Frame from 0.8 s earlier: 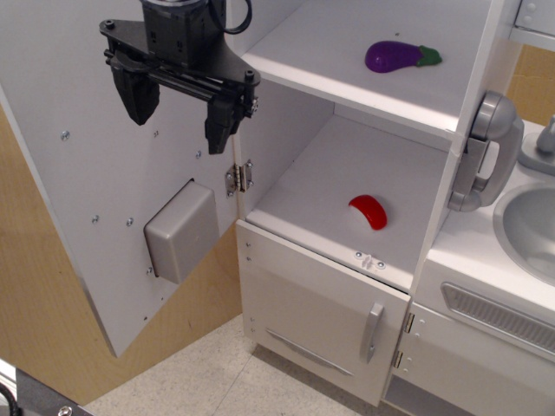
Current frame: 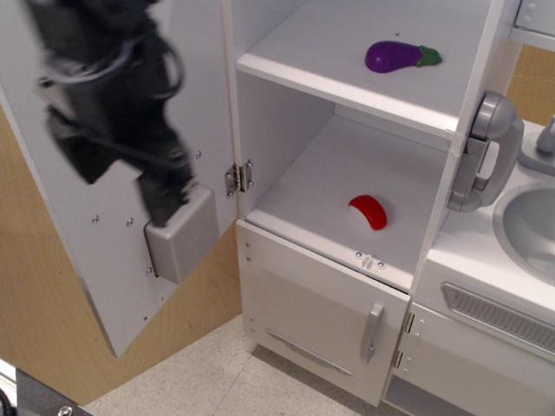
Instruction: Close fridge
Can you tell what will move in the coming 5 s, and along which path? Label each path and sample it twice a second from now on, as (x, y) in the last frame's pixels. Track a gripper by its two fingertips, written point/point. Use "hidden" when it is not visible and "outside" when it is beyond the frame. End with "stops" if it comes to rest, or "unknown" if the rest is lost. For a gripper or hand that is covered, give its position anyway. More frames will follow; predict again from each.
white fridge door: (133, 143) (130, 142) (128, 141) (125, 141) (151, 150) (185, 162) (219, 178) (243, 183) (260, 178) (311, 152) (343, 134)
black robot gripper: (90, 182)/(160, 225) outside outside outside outside outside (57, 131)/(113, 163) (98, 112)/(155, 139) (157, 106)/(213, 129) (212, 100)/(268, 121) (246, 87)/(301, 106)

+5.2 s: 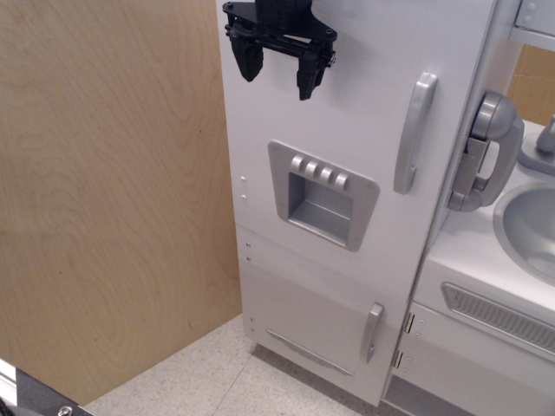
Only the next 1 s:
black robot gripper: (250, 81)/(304, 100) (257, 80)/(311, 94) (255, 73)/(308, 84)

